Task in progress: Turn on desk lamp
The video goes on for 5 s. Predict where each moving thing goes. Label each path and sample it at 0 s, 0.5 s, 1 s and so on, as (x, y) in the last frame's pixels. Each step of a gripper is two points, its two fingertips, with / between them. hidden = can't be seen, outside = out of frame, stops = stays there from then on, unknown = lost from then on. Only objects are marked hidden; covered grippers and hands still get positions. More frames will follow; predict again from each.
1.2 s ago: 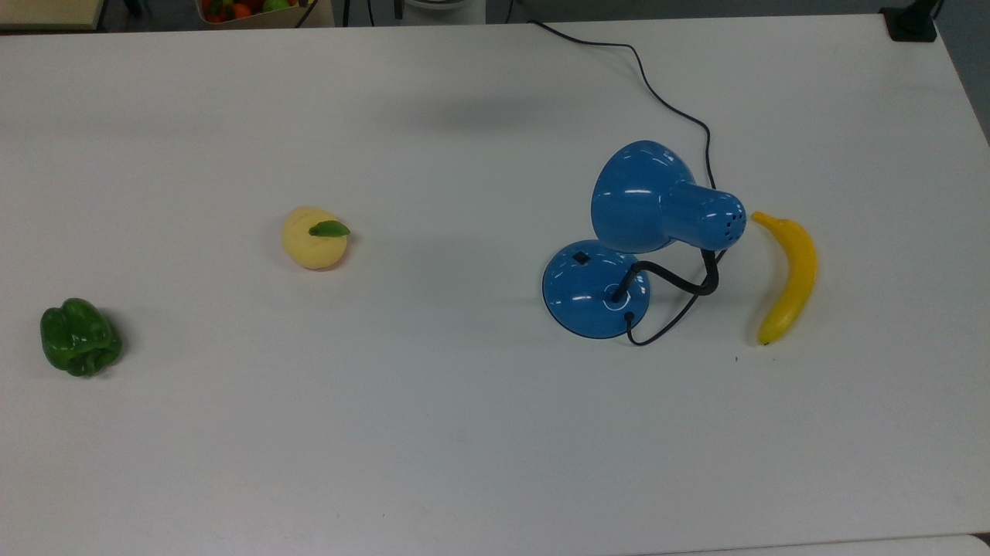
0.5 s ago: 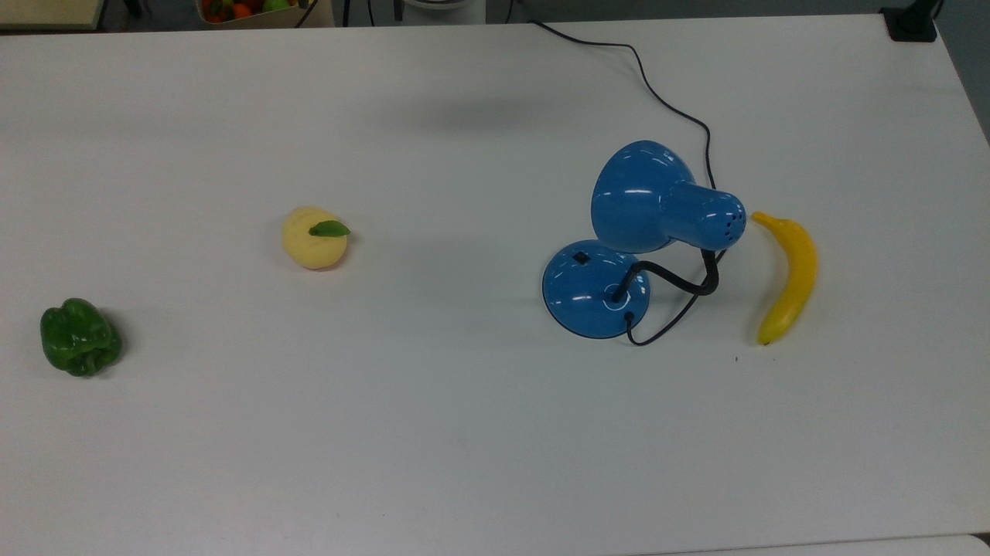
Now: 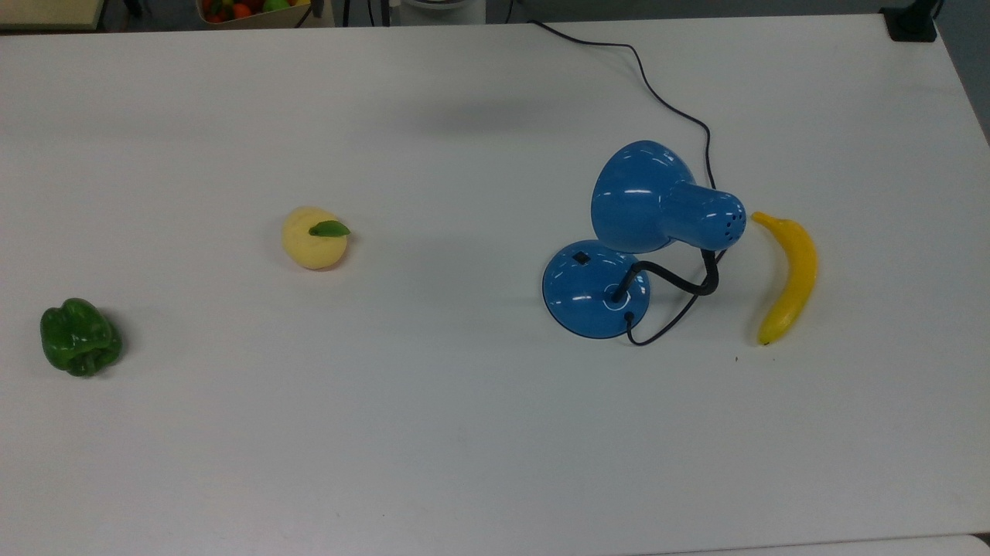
gripper: (320, 12)/(386, 22) (355, 30)/(356, 30) (408, 81)/(409, 81) (491, 156)/(491, 156) (543, 205)/(543, 205) (566, 233)/(566, 233) (576, 250)/(577, 249) (577, 253)/(577, 253) (588, 256)/(589, 255) (590, 259)/(591, 259) (592, 264)/(593, 264)

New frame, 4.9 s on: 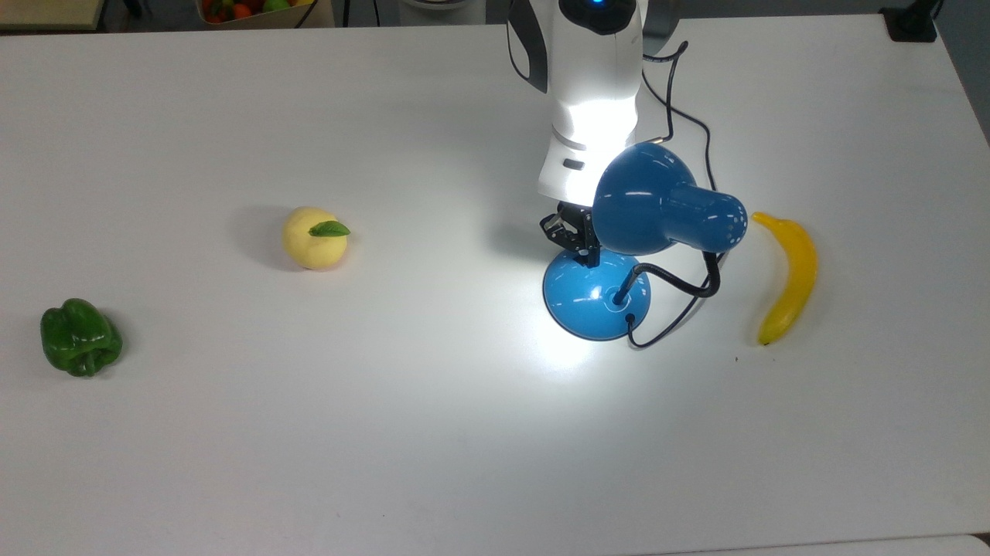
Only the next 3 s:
gripper: (591, 262)/(592, 262) (593, 266)/(594, 266) (564, 232)/(565, 232) (460, 175)/(460, 175) (373, 70)/(374, 70) (335, 43)/(355, 47) (294, 19)/(377, 34)

